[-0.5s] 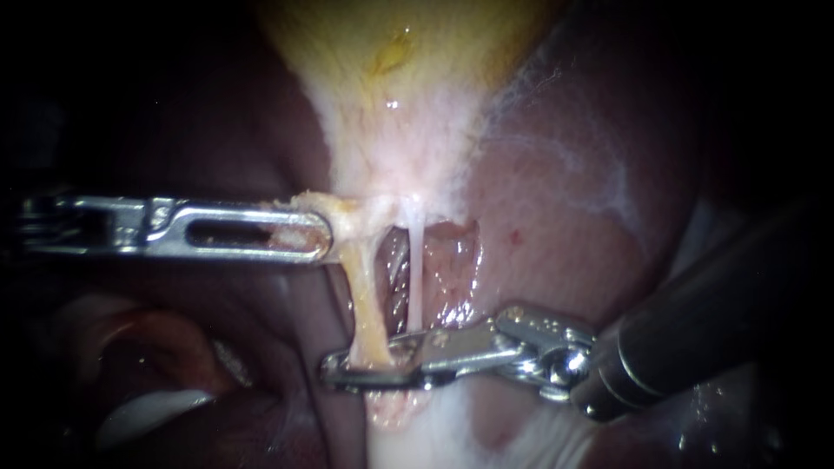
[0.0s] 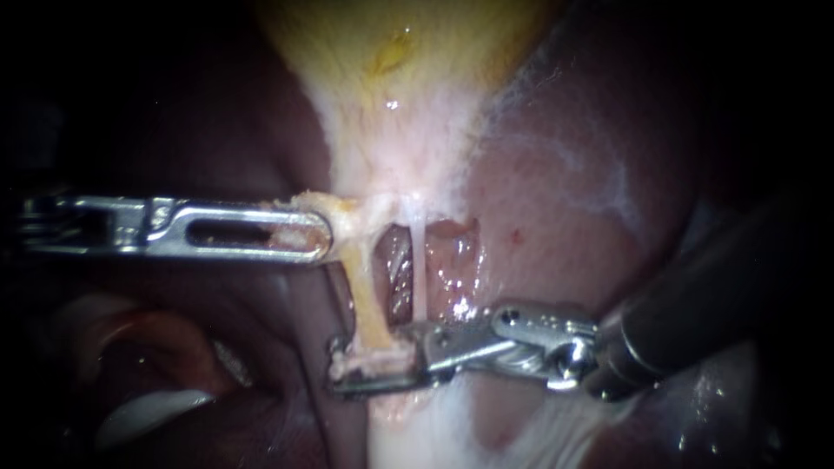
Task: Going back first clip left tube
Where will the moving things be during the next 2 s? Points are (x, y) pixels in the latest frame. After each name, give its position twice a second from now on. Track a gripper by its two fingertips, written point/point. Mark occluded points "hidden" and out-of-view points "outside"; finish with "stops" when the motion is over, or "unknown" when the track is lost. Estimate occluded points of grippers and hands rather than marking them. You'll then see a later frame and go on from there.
left gripper: (332, 240)/(326, 231) (330, 240)/(324, 231) (330, 240)/(323, 231) (335, 236)/(329, 227) (358, 233)/(351, 225)
right gripper: (335, 350)/(330, 387) (378, 310)/(380, 374) (452, 261)/(456, 340) (499, 235)/(503, 319) (510, 229)/(514, 313)

